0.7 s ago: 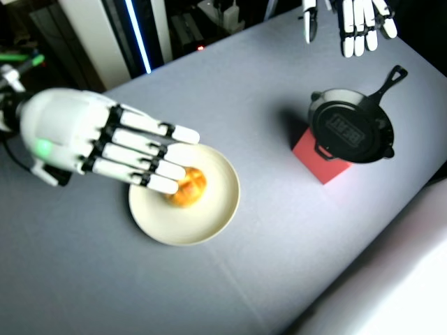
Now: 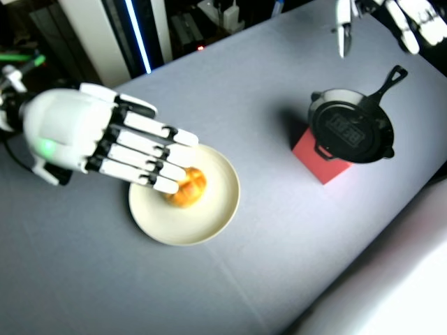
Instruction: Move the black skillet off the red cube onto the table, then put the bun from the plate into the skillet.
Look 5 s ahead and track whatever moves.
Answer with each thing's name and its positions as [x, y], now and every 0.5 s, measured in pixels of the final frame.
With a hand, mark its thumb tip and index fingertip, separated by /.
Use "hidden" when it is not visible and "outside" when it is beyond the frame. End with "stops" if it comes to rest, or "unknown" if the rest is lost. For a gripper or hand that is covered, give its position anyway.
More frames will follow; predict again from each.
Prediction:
black skillet: [353, 124] [353, 124] [353, 124] [354, 124] [354, 119] [358, 95] [317, 64] [274, 56] [258, 80] [257, 96] [257, 99]
left robot hand: [155, 113]/[197, 141] [156, 116]/[196, 145] [157, 119]/[195, 148] [157, 120]/[195, 149] [158, 119]/[195, 149] [158, 119]/[195, 149] [159, 117]/[195, 149] [159, 118]/[195, 149] [159, 121]/[196, 150] [159, 130]/[196, 152] [161, 152]/[200, 158]
right robot hand: [343, 57]/[416, 52] [347, 76]/[412, 95] [353, 92]/[404, 127] [360, 95]/[384, 114] [358, 91]/[378, 106] [365, 73]/[385, 84] [341, 48]/[354, 64] [311, 45]/[317, 65] [290, 67]/[301, 83] [280, 72]/[307, 86] [279, 54]/[318, 75]

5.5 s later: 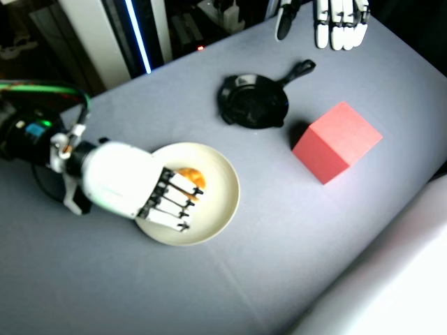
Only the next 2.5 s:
golden bun: [185, 187] [211, 136] [234, 96] [246, 87] [248, 92] [247, 91]
left robot hand: [170, 179]/[201, 193] [202, 123]/[229, 125] [228, 84]/[253, 78] [238, 73]/[273, 62] [221, 66]/[273, 58] [190, 63]/[253, 66]
right robot hand: [279, 40]/[322, 47] [278, 30]/[329, 43] [285, 19]/[341, 34] [298, 12]/[353, 27] [299, 11]/[359, 25] [299, 8]/[369, 20]

